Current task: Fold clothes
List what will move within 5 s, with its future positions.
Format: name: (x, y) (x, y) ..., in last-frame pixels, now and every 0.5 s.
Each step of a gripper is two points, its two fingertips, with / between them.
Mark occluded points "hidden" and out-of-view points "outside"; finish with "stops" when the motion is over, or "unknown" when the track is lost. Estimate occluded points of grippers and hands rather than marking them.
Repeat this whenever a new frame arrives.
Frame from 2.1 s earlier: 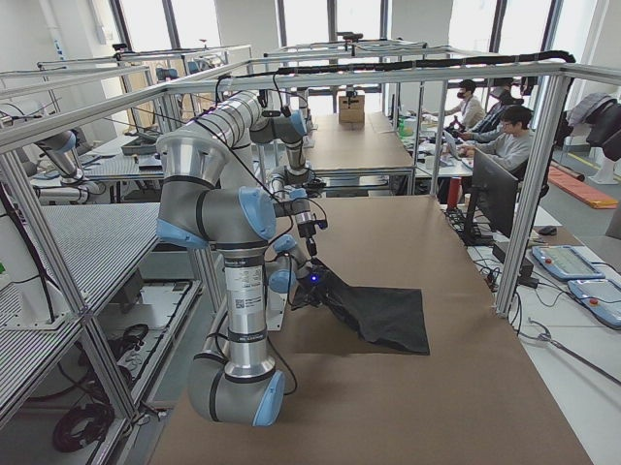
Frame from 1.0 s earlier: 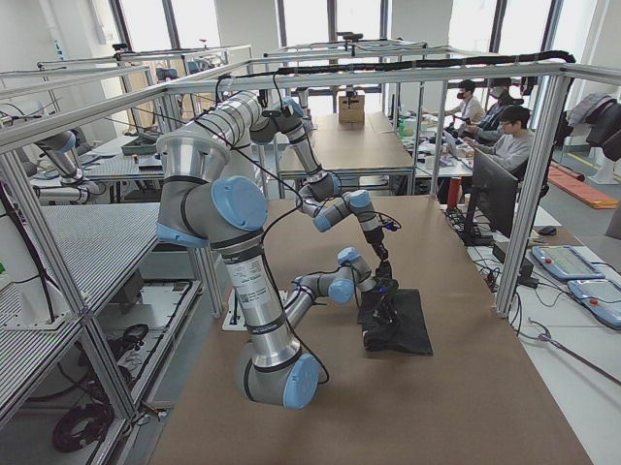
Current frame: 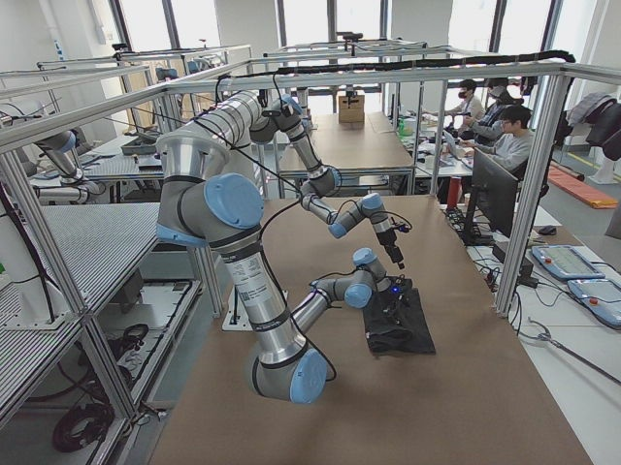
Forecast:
left gripper: (401, 269)/(403, 265) (400, 269)/(402, 265) (400, 268)/(402, 264) (400, 268)/(402, 264) (400, 268)/(402, 264) (400, 268)/(402, 264) (400, 268)/(402, 264) (398, 269)/(399, 266) (384, 275)/(386, 271) (369, 281)/(372, 277) (382, 283)/(385, 279)
right gripper: (398, 325)/(404, 314) (375, 330)/(381, 321) (366, 336)/(371, 328) (370, 336)/(373, 332) (382, 329)/(385, 326) (401, 324)/(405, 319) (426, 324)/(431, 314) (438, 321)/(445, 305) (431, 322)/(441, 303) (420, 327)/(432, 307) (418, 327)/(431, 308)

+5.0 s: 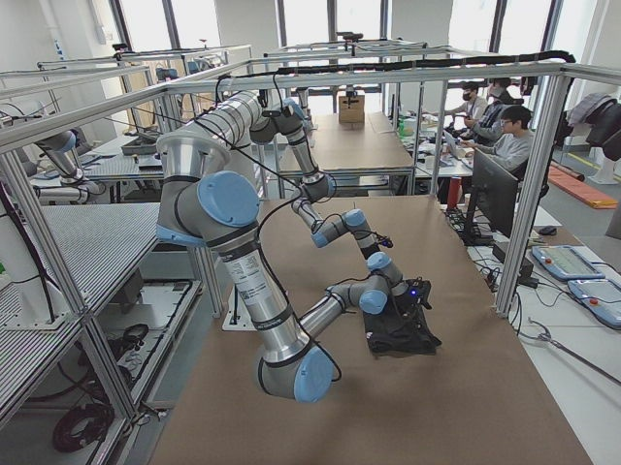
left gripper: (382, 283)/(385, 279) (381, 275)/(384, 272) (380, 267)/(383, 264) (381, 270)/(384, 267) (383, 280)/(386, 276) (390, 282)/(393, 278) (404, 276)/(406, 273) (402, 276)/(404, 273) (389, 280)/(391, 277) (376, 284)/(379, 281) (378, 286)/(381, 284)

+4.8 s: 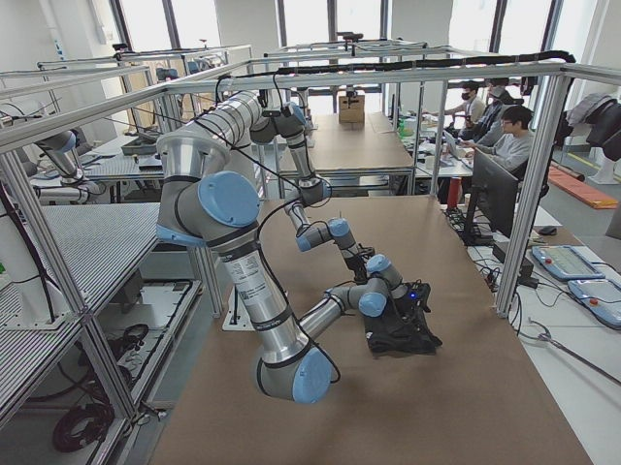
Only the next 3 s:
left gripper: (369, 287)/(372, 284) (388, 285)/(391, 283) (410, 278)/(412, 276) (424, 268)/(427, 266) (433, 255)/(436, 252) (411, 230)/(414, 227) (390, 206)/(393, 203)
right gripper: (418, 329)/(429, 312) (418, 330)/(429, 313) (418, 330)/(429, 313) (418, 330)/(428, 313) (421, 341)/(432, 324) (443, 397)/(455, 388) (464, 453)/(478, 452)

